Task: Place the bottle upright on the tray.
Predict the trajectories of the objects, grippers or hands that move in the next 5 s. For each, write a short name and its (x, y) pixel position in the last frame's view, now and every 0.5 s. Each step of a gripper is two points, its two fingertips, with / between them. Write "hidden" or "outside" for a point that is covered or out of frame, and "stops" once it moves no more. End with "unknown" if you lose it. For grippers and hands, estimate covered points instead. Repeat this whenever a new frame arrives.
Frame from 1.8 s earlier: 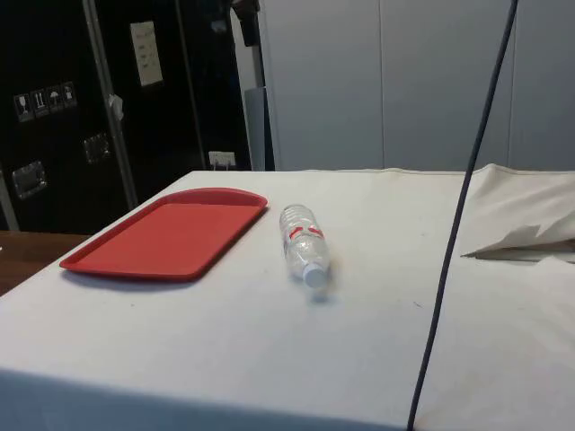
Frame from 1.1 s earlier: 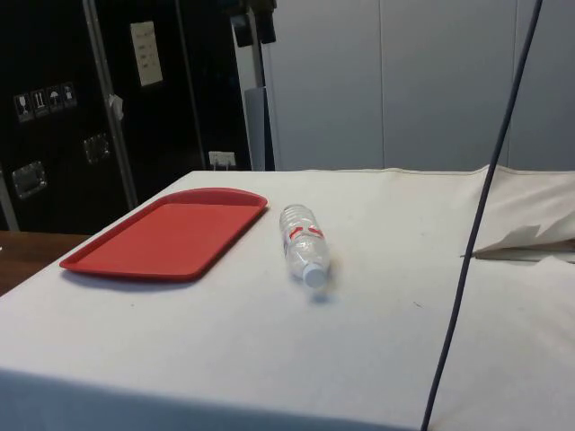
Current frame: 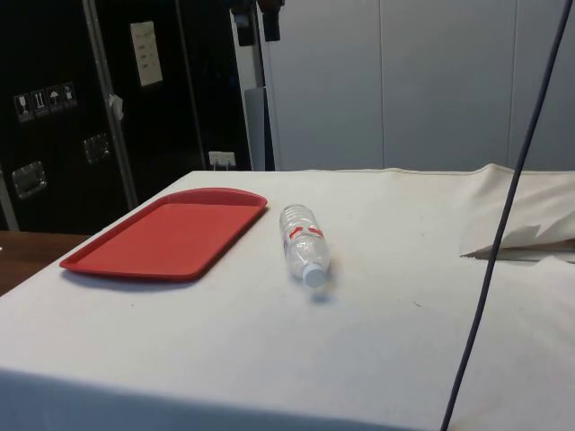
black two-finger gripper: (246, 44)/(273, 40) (261, 45)/(285, 40) (271, 52)/(295, 47) (275, 54)/(297, 48) (278, 61)/(299, 54) (280, 75)/(300, 67) (282, 89)/(300, 79) (285, 108)/(302, 96) (289, 126)/(302, 112) (291, 134)/(299, 119) (293, 145)/(295, 129)

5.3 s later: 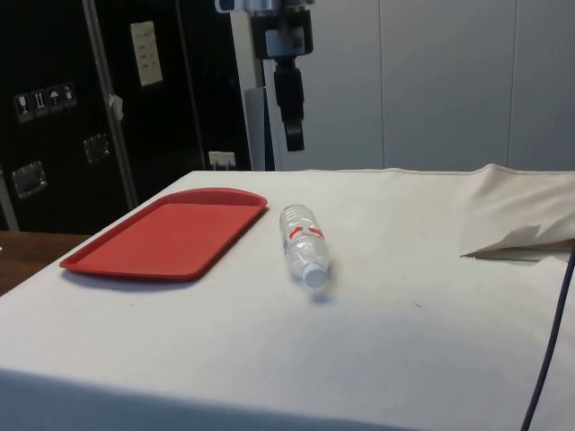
black two-finger gripper: (296, 149)/(293, 133) (301, 156)/(290, 141) (307, 167)/(288, 153) (313, 179)/(287, 164) (317, 184)/(285, 170) (318, 183)/(280, 171) (319, 186)/(275, 174) (324, 190)/(275, 182) (328, 194)/(275, 188) (331, 194)/(274, 191) (333, 192)/(273, 191)

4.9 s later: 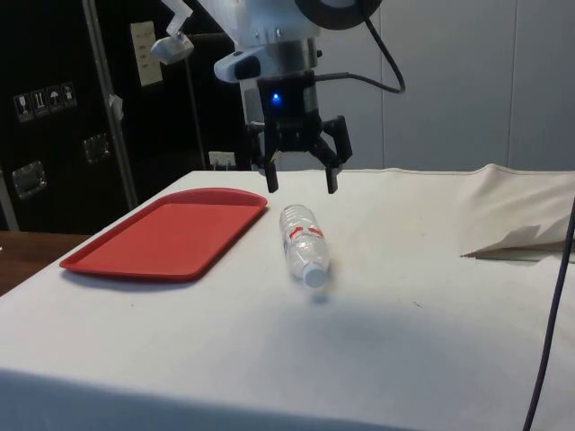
black two-finger gripper: (332, 192)/(273, 191) (333, 191)/(271, 193) (333, 195)/(270, 198) (332, 199)/(268, 204) (331, 204)/(267, 212) (331, 208)/(268, 218) (330, 210)/(268, 222) (330, 210)/(269, 222) (331, 209)/(270, 222) (330, 206)/(270, 220) (328, 203)/(267, 217)

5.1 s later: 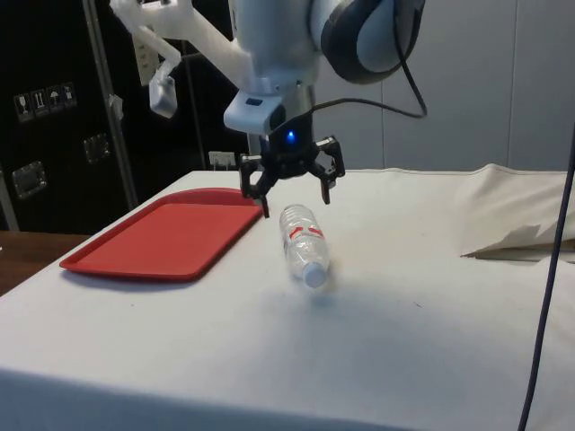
black two-finger gripper: (327, 203)/(267, 216) (326, 203)/(266, 217) (325, 204)/(265, 217) (326, 207)/(267, 220) (327, 211)/(269, 224) (328, 216)/(271, 229) (328, 221)/(271, 233) (329, 228)/(271, 238) (329, 233)/(271, 242) (329, 237)/(273, 245) (328, 239)/(276, 246)

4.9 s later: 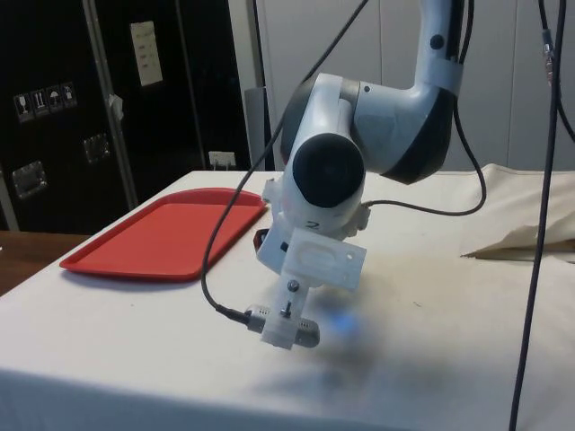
clear plastic bottle: hidden hidden hidden hidden hidden (285, 200) (273, 190) (265, 181) (258, 173) (254, 171) (250, 165)
black two-finger gripper: (330, 240)/(275, 247) (323, 236)/(279, 242) (316, 232)/(284, 237) (310, 226)/(286, 230) (304, 211)/(280, 214) (297, 196)/(273, 200) (285, 187)/(262, 191) (277, 179)/(254, 182) (271, 171)/(247, 173) (267, 171)/(244, 172) (263, 166)/(240, 167)

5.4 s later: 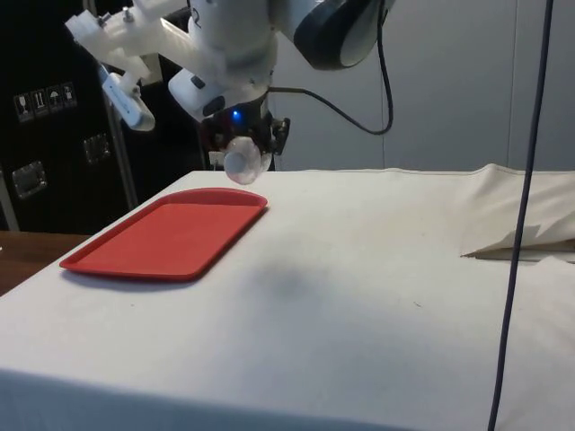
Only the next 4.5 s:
clear plastic bottle: (247, 161) (241, 159) (236, 158) (229, 156) (222, 155) (216, 154) (205, 155) (189, 156) (182, 158) (176, 161)
black two-finger gripper: (261, 163)/(237, 163) (254, 162)/(232, 162) (248, 161)/(226, 161) (242, 160)/(220, 160) (234, 160)/(212, 159) (226, 159)/(205, 158) (213, 161)/(192, 159) (198, 163)/(177, 160) (190, 162)/(170, 158) (182, 162)/(164, 157)

